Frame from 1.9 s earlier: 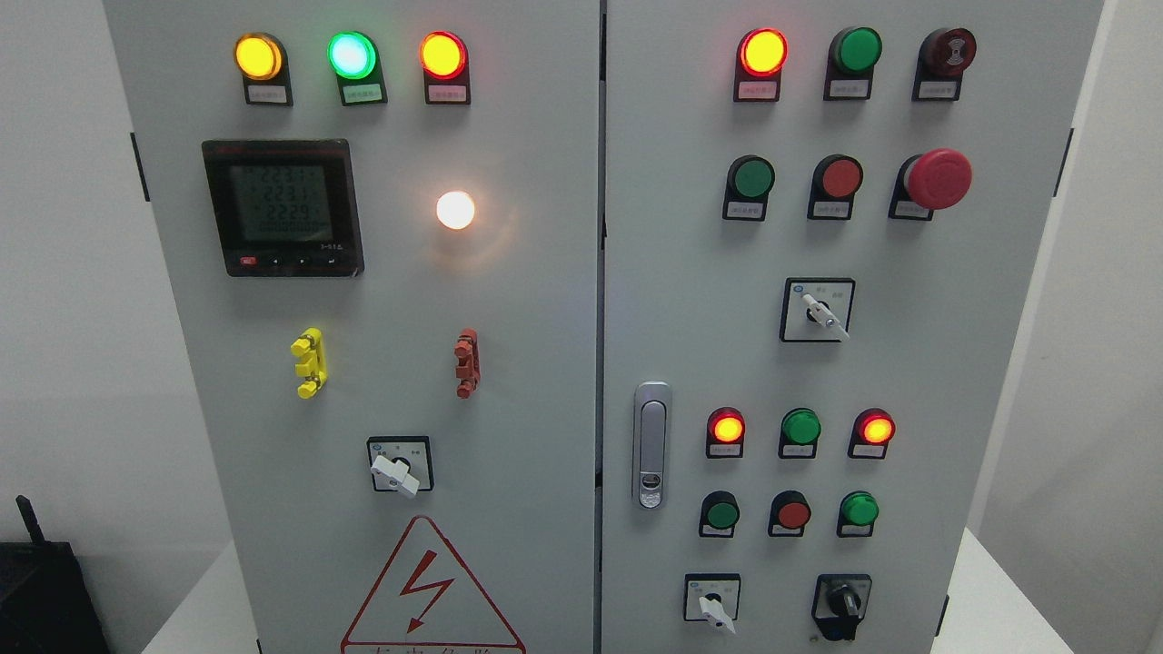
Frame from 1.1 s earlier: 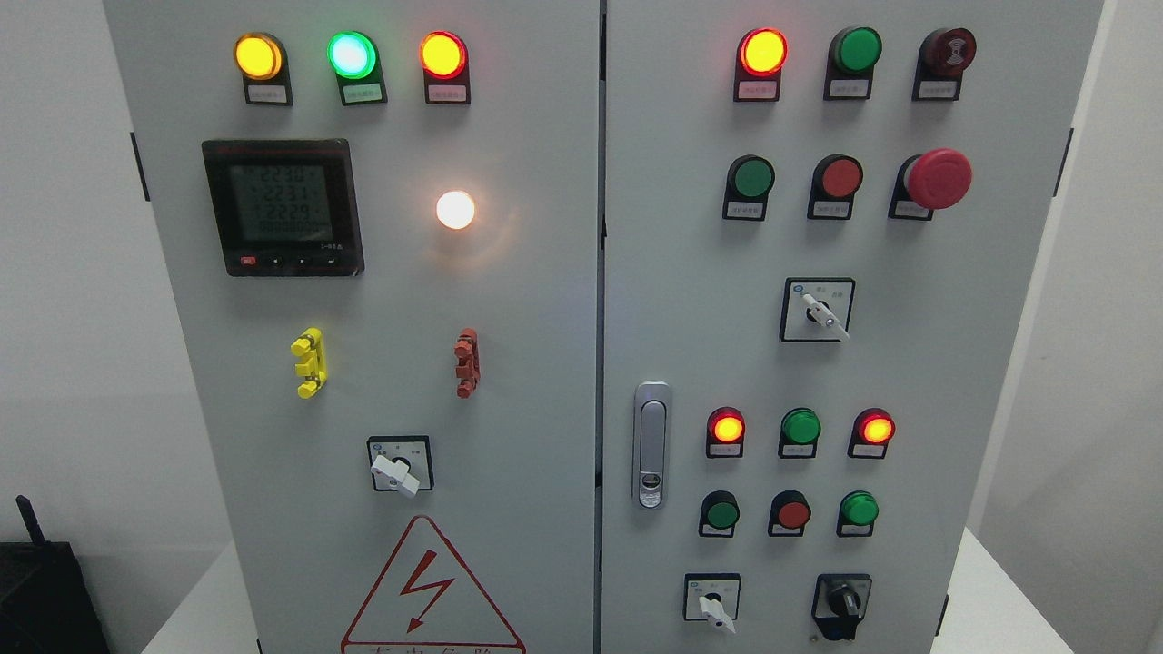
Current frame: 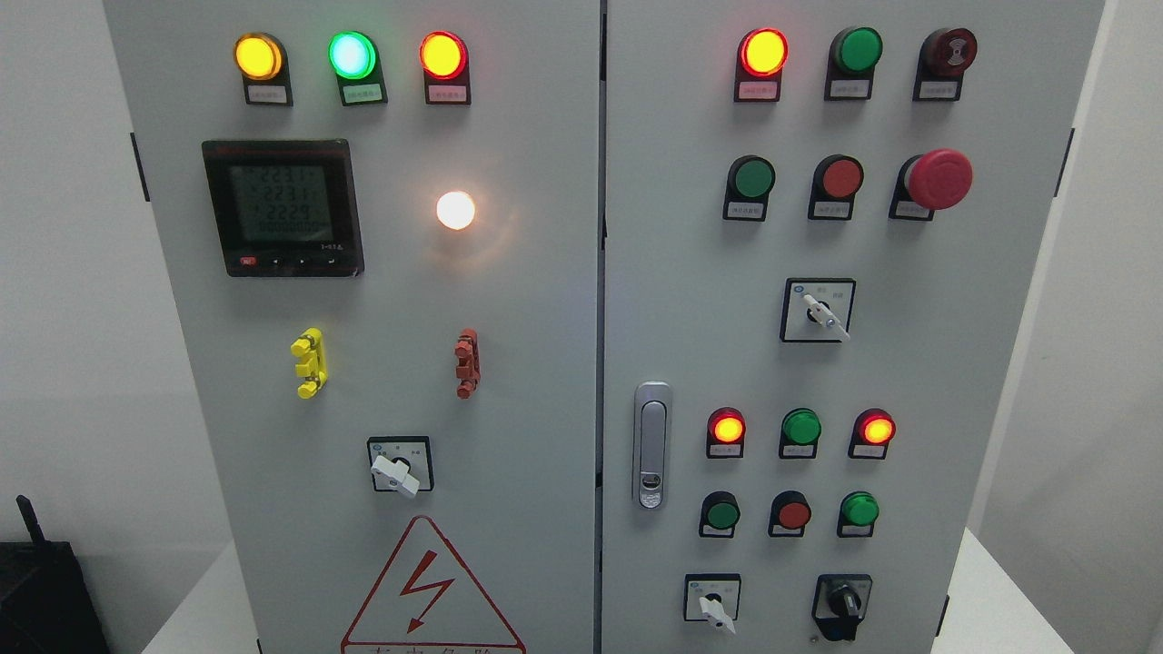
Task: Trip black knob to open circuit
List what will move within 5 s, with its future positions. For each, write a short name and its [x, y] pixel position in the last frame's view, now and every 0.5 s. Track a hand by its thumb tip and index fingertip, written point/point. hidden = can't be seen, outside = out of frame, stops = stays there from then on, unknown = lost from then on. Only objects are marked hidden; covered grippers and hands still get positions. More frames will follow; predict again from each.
right robot hand: outside outside outside outside outside outside outside [901, 652]/[889, 639] [880, 652]/[867, 631] [872, 652]/[860, 627] [868, 652]/[855, 627]

